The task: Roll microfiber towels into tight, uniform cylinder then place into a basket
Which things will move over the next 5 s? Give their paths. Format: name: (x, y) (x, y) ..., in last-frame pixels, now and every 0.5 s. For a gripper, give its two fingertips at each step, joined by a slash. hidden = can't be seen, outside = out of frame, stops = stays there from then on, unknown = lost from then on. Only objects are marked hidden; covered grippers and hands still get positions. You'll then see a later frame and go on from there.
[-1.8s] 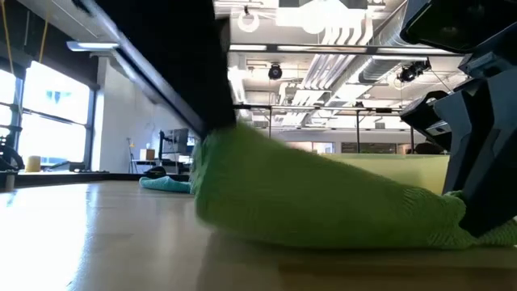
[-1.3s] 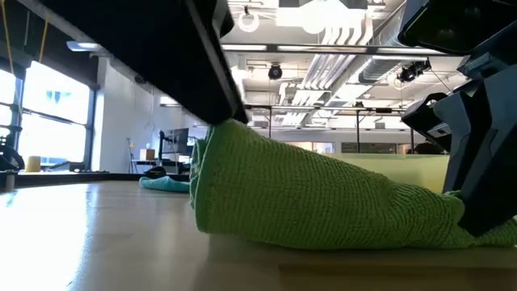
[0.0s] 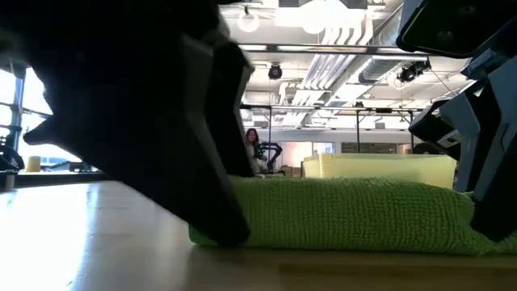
green microfiber towel: (355, 214) (344, 228) (331, 234) (331, 234) (331, 234) (331, 234) (331, 234) (331, 234) (328, 226) (325, 218) (325, 197)
left gripper: (234, 242)/(246, 194) (223, 264)/(233, 208) (205, 289)/(220, 226) (200, 280)/(212, 222) (200, 280)/(212, 222) (201, 279)/(212, 222) (202, 279)/(213, 222) (202, 279)/(213, 222) (226, 256)/(218, 209) (249, 233)/(222, 196) (275, 168)/(232, 148)
right gripper: (488, 238)/(462, 210) (515, 252)/(501, 219) (515, 272)/(515, 228) (515, 259)/(515, 218) outside outside (515, 226)/(515, 202) outside outside outside (515, 234)/(501, 210)

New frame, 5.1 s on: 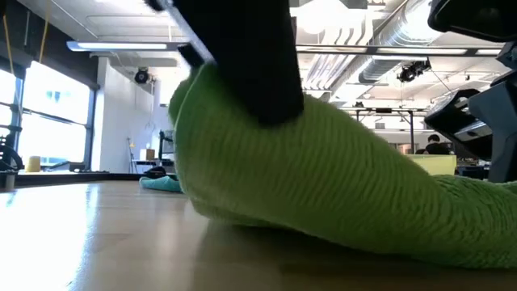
green microfiber towel: (327, 182) (335, 199) (339, 201) (307, 198) (275, 195) (258, 192) (260, 192) (261, 192) (260, 192) (255, 194) (250, 198)
left gripper: (281, 121)/(238, 109) (170, 117)/(117, 86) (109, 63)/(82, 57) (160, 95)/(145, 84) (211, 127)/(208, 112) (143, 118)/(195, 134) (149, 143)/(185, 151) (154, 168)/(175, 168) (151, 135)/(182, 136) (150, 132)/(186, 129) (155, 177)/(180, 162)
right gripper: (515, 234)/(501, 210) (515, 238)/(515, 212) (515, 238)/(515, 212) (448, 231)/(445, 207) (378, 223)/(373, 202) (341, 216)/(349, 200) (338, 216)/(347, 200) (336, 216)/(345, 200) (334, 216)/(344, 200) (342, 214)/(350, 199) (356, 211)/(360, 196)

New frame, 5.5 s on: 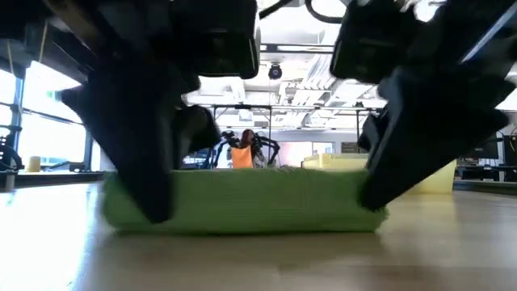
green microfiber towel: (244, 201) (260, 201) (269, 199) (270, 199) (270, 201) (271, 203) (267, 205) (258, 195) (272, 198) (271, 205) (270, 201)
left gripper: (160, 221)/(174, 194) (146, 223)/(161, 199) (181, 219)/(168, 200) (191, 218)/(170, 200) (195, 218)/(172, 200) (200, 217)/(174, 200) (206, 217)/(178, 200) (129, 190)/(145, 182) (156, 117)/(166, 118) (139, 175)/(194, 166) (153, 126)/(210, 113)
right gripper: (369, 209)/(370, 194) (472, 112)/(416, 112) (438, 102)/(371, 107) (416, 132)/(359, 128) (406, 166)/(360, 152) (395, 200)/(361, 175) (399, 235)/(365, 202) (391, 226)/(380, 200) (432, 228)/(407, 203) (429, 228)/(404, 204) (427, 228)/(402, 204)

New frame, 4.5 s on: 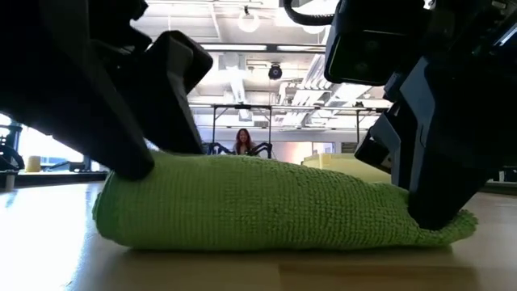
green microfiber towel: (271, 205) (270, 201) (282, 211) (285, 213) (286, 214) (286, 214) (279, 212) (273, 211) (258, 198) (242, 184) (252, 191)
left gripper: (139, 175)/(194, 166) (153, 126)/(210, 113) (135, 220)/(195, 186) (140, 237)/(187, 201) (151, 233)/(181, 202) (165, 229)/(178, 202) (193, 224)/(185, 202) (220, 219)/(192, 202) (172, 163)/(167, 151) (125, 107)/(141, 100) (128, 141)/(174, 145)
right gripper: (429, 228)/(404, 204) (427, 228)/(402, 204) (416, 227)/(394, 202) (445, 182)/(419, 166) (485, 126)/(452, 120) (508, 95)/(468, 94) (461, 163)/(415, 147) (414, 232)/(362, 200) (393, 226)/(360, 199) (372, 219)/(359, 198) (368, 209)/(347, 192)

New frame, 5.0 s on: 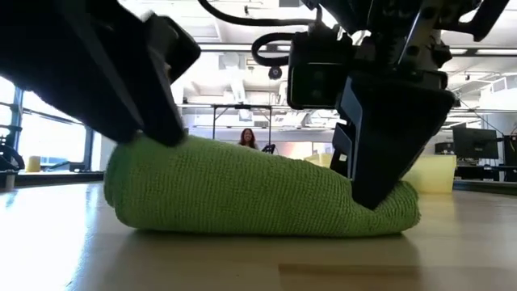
green microfiber towel: (252, 191) (271, 203) (269, 198) (268, 196) (257, 200) (236, 202) (225, 198) (247, 197) (254, 199) (249, 196) (257, 196)
left gripper: (128, 141)/(174, 145) (168, 228)/(194, 199) (178, 218)/(189, 199) (183, 212)/(186, 199) (185, 213)/(187, 199) (141, 177)/(158, 176) (150, 114)/(157, 112) (136, 188)/(166, 169) (155, 207)/(174, 186) (148, 174)/(178, 166) (179, 203)/(199, 186)
right gripper: (368, 209)/(347, 192) (365, 203)/(344, 190) (382, 151)/(344, 140) (399, 143)/(350, 133) (372, 212)/(346, 178) (355, 221)/(346, 192) (370, 217)/(355, 196) (362, 207)/(341, 192) (343, 205)/(331, 189) (351, 206)/(336, 190) (351, 206)/(336, 190)

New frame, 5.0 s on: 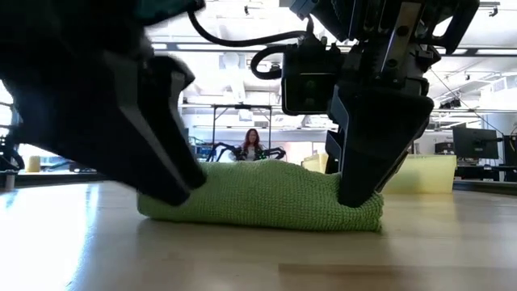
green microfiber towel: (257, 196) (255, 199) (260, 197) (262, 193) (256, 195) (238, 196) (221, 193) (217, 194) (215, 196) (210, 201) (202, 197)
left gripper: (179, 203)/(199, 186) (189, 198)/(200, 175) (183, 214)/(196, 199) (185, 212)/(196, 197) (189, 211)/(197, 197) (182, 192)/(189, 182) (175, 154)/(182, 149) (177, 171)/(187, 164) (171, 204)/(184, 195) (173, 203)/(185, 194) (162, 151)/(170, 146)
right gripper: (351, 206)/(336, 190) (351, 206)/(336, 190) (366, 180)/(339, 170) (391, 143)/(350, 131) (381, 167)/(336, 146) (358, 213)/(330, 188) (355, 221)/(346, 205) (376, 219)/(363, 207) (371, 178)/(347, 167) (330, 194)/(309, 167) (312, 222)/(305, 195)

